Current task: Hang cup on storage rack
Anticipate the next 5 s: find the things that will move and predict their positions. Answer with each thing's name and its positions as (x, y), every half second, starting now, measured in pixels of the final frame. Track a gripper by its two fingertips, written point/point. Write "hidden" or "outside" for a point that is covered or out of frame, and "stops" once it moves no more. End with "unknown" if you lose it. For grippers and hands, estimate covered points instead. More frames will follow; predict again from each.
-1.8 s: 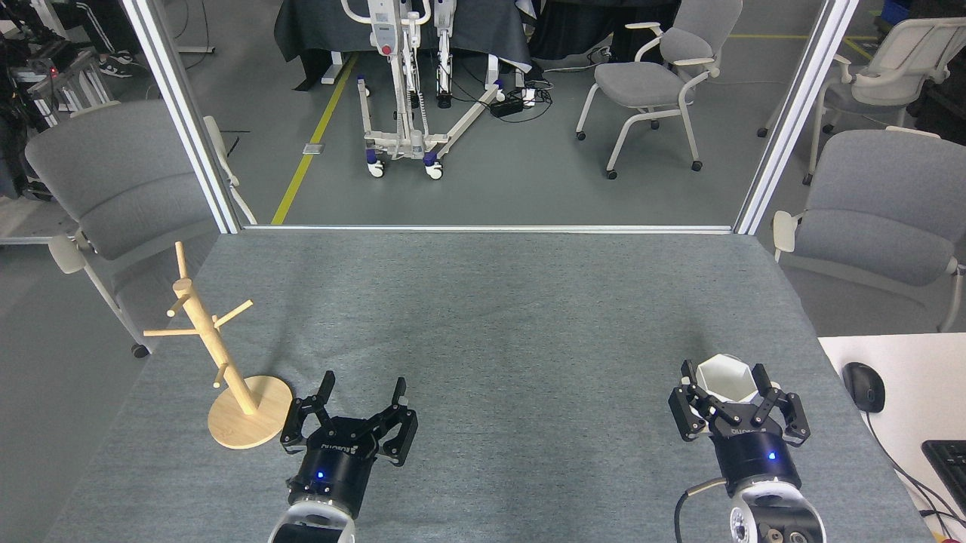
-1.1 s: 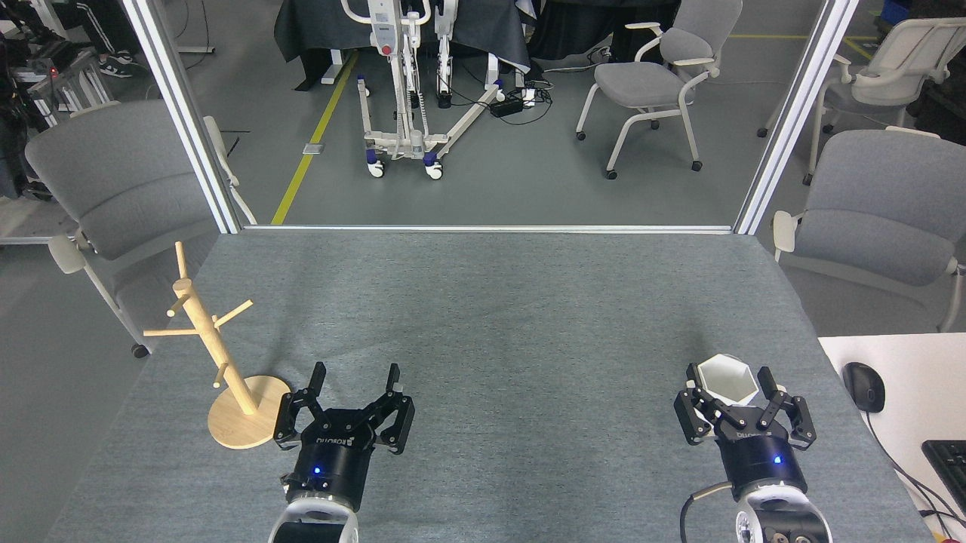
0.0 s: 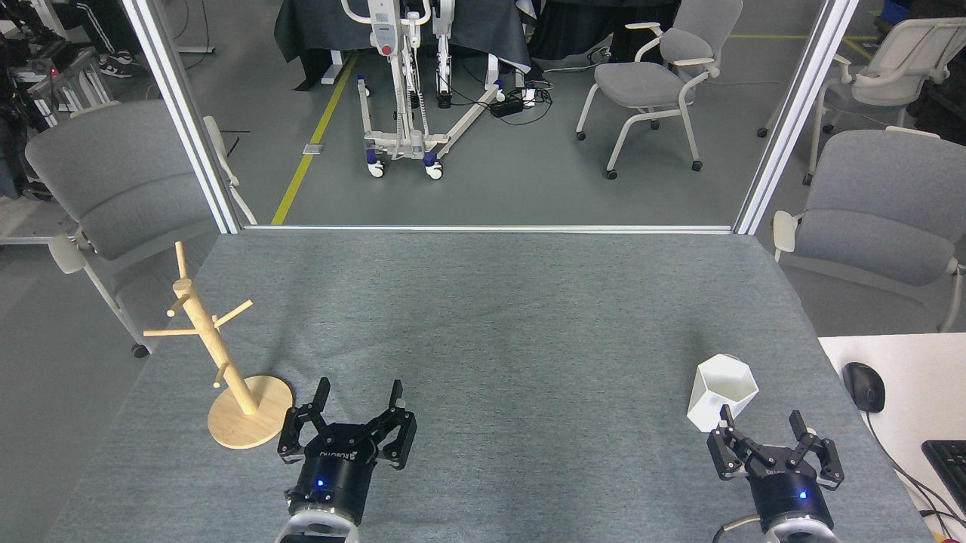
white hexagonal cup: (722, 392) (722, 392) (722, 392) (722, 392) (722, 392) (717, 391) (731, 347) (693, 300) (612, 297) (573, 319) (557, 327)
robot's left gripper: (319, 376)/(386, 376) (318, 371)/(385, 371) (319, 371)/(385, 372) (319, 371)/(386, 372) (320, 374)/(387, 374) (320, 375)/(387, 375) (319, 375)/(386, 374) (363, 365)/(427, 379) (467, 319)/(526, 361) (512, 318)/(560, 368) (533, 316)/(577, 367)
robot's right gripper: (789, 416)/(726, 413) (773, 415)/(711, 412) (761, 400)/(702, 398) (755, 389)/(696, 388) (746, 382)/(689, 381) (737, 373)/(688, 373) (731, 351)/(701, 351) (714, 261)/(679, 257) (620, 283)/(584, 275) (587, 301)/(552, 295) (576, 305)/(541, 299)

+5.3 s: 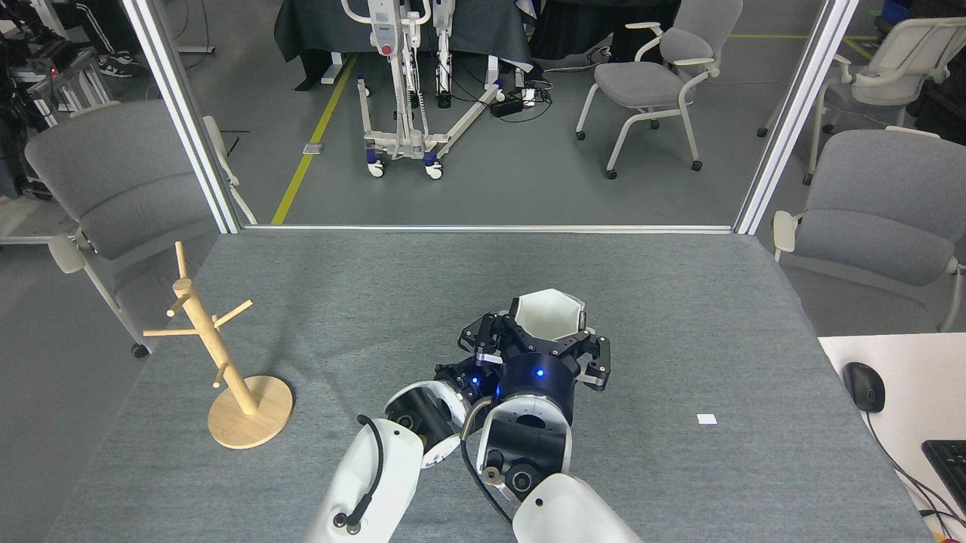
white hexagonal cup: (548, 332) (546, 336) (542, 341) (500, 360) (346, 421) (143, 471) (53, 391) (125, 350) (158, 355) (180, 367) (178, 371)
robot's left gripper: (533, 313)/(577, 361) (557, 340)/(557, 340) (551, 345)/(551, 345) (539, 377)/(539, 377) (368, 440)/(368, 440) (142, 470)/(142, 470) (49, 383)/(49, 383) (121, 348)/(121, 348) (155, 351)/(155, 351) (138, 373)/(204, 390) (169, 399)/(234, 413)
robot's right gripper: (559, 314)/(525, 309) (565, 322)/(514, 310) (567, 320)/(496, 308) (612, 247)/(535, 235) (783, 361)/(717, 356) (791, 373)/(725, 371) (779, 375)/(715, 372) stops

